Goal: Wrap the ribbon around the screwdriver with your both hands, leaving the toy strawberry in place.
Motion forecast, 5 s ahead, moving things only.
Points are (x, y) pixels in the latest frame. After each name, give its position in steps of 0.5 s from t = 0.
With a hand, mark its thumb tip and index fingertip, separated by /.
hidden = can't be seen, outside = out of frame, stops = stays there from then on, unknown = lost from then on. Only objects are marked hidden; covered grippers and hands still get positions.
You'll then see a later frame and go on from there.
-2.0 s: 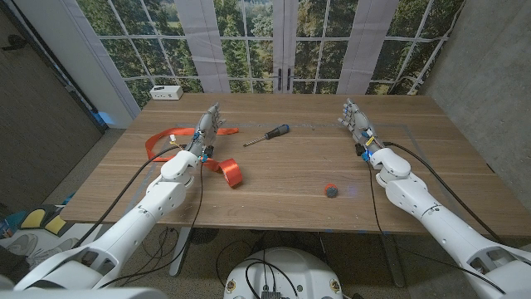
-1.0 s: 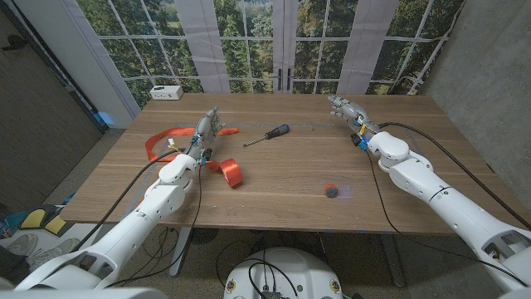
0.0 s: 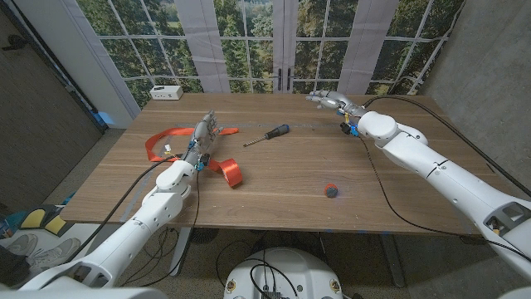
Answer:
left robot hand: (222, 128)/(212, 111) (221, 129)/(211, 112) (220, 130)/(209, 113) (219, 131)/(208, 113) (218, 132)/(207, 114) (217, 133)/(206, 116) stops
right robot hand: (317, 107)/(306, 98) (308, 106)/(300, 98) (300, 104)/(294, 97) (292, 106)/(289, 99) (288, 109)/(285, 102) (285, 113)/(282, 105) (283, 117)/(280, 110) (281, 121)/(278, 114) (279, 124)/(277, 117) (279, 128)/(277, 121) (281, 132)/(279, 124)

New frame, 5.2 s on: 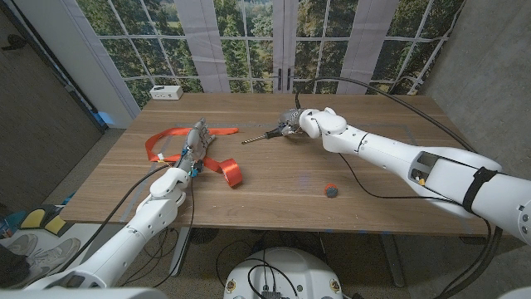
left robot hand: (215, 135)/(204, 119) (216, 135)/(205, 118) (215, 135)/(212, 117) (221, 126)/(214, 112) (227, 121)/(218, 110) (234, 127)/(227, 112) (235, 136)/(232, 117) (231, 146)/(234, 125) (225, 153)/(234, 134) (219, 160)/(232, 141) (214, 164)/(232, 143)

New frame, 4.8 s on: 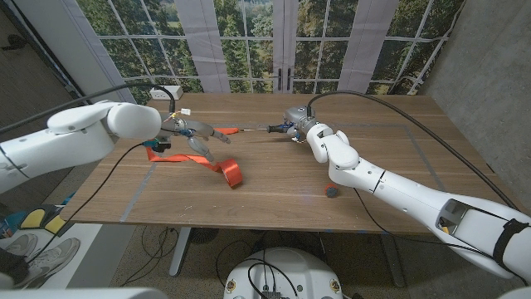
black and blue screwdriver: (270, 129) (270, 128) (270, 128) (270, 128) (270, 128) (270, 128) (270, 127) (271, 126) (272, 124) (273, 121) (272, 117)
orange-red ribbon roll: (197, 154) (197, 154) (197, 154) (197, 154) (197, 154) (197, 154) (197, 154) (197, 151) (196, 145) (194, 139) (196, 130)
left robot hand: (214, 162)/(230, 142) (215, 166)/(236, 146) (218, 170)/(239, 152) (220, 173)/(242, 157) (223, 175)/(244, 162) (224, 176)/(243, 164) (222, 174)/(238, 162) (225, 168)/(239, 153) (221, 151)/(232, 135) (217, 134)/(226, 117) (211, 117)/(221, 100)

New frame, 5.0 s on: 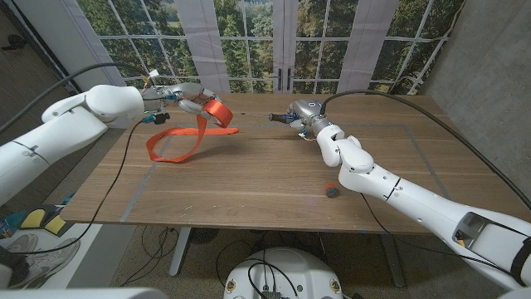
black and blue screwdriver: (272, 117) (270, 115) (264, 116) (256, 117) (250, 113) (248, 109) (247, 105) (248, 102) (252, 97) (259, 89) (270, 81)
orange-red ribbon roll: (196, 130) (196, 124) (197, 115) (202, 110) (208, 104) (217, 100) (225, 96) (232, 94) (238, 93) (243, 95) (248, 98)
left robot hand: (211, 117)/(221, 100) (208, 103)/(217, 86) (208, 90)/(218, 72) (217, 83)/(226, 64) (227, 75)/(235, 54) (235, 70)/(242, 48) (243, 66)/(249, 42) (251, 64)/(256, 39) (259, 66)/(265, 41) (263, 73)/(272, 48) (259, 81)/(274, 59)
right robot hand: (290, 125)/(289, 112) (290, 123)/(287, 110) (284, 124)/(280, 110) (277, 124)/(274, 109) (271, 120)/(267, 105) (269, 116)/(266, 101) (267, 112)/(265, 98) (267, 110)/(266, 95) (272, 106)/(271, 91) (278, 101)/(277, 86) (286, 95)/(288, 80)

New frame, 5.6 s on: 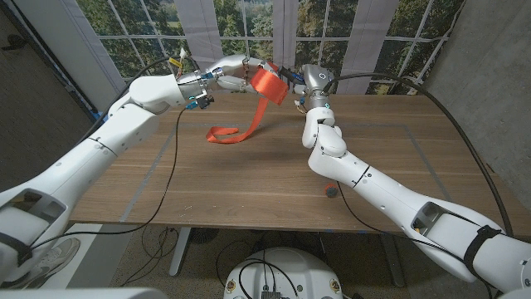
black and blue screwdriver: (283, 71) (290, 66) (298, 62) (300, 60) (294, 62) (284, 61) (273, 68) (265, 80) (259, 91) (255, 100) (255, 105)
orange-red ribbon roll: (253, 103) (256, 99) (259, 94) (258, 92) (253, 92) (247, 92) (241, 92) (238, 92) (239, 90) (240, 86) (241, 82)
left robot hand: (256, 91)/(276, 72) (250, 92)/(261, 73) (245, 94)/(246, 74) (238, 93)/(232, 74) (231, 88)/(219, 73) (227, 83)/(213, 71) (226, 75)/(211, 63) (225, 64)/(209, 52) (225, 54)/(209, 40) (226, 45)/(211, 29) (229, 35)/(215, 19)
right robot hand: (295, 88)/(300, 72) (302, 86)/(308, 69) (309, 84)/(316, 67) (312, 83)/(319, 65) (307, 84)/(313, 65) (299, 82)/(305, 63) (291, 86)/(295, 66) (284, 94)/(287, 74) (280, 102)/(282, 84) (276, 110)/(276, 92) (276, 114)/(274, 97)

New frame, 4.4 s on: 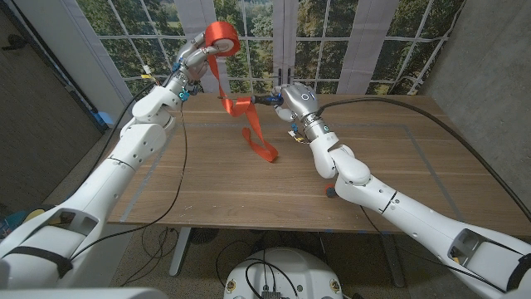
black and blue screwdriver: (255, 100) (255, 104) (254, 107) (252, 109) (250, 110) (252, 107) (261, 98) (272, 89) (285, 81) (293, 72) (292, 68)
orange-red ribbon roll: (240, 87) (241, 83) (243, 78) (247, 75) (253, 75) (260, 73) (266, 69) (270, 65) (271, 64) (271, 73) (272, 82)
left robot hand: (225, 47)/(211, 32) (229, 37)/(214, 21) (234, 27)/(219, 10) (247, 18)/(233, 1) (264, 11)/(249, 0) (280, 3)/(264, 0) (282, 6)/(266, 0) (279, 17)/(264, 4) (274, 33)/(260, 15) (272, 50)/(257, 33) (274, 65)/(259, 51)
right robot hand: (276, 110)/(276, 91) (276, 113)/(274, 96) (275, 117)/(272, 100) (272, 118)/(270, 102) (270, 118)/(267, 103) (273, 117)/(271, 101) (279, 110)/(279, 94) (287, 103)/(290, 87) (298, 96)/(301, 80) (304, 91)/(309, 75) (302, 87)/(308, 71)

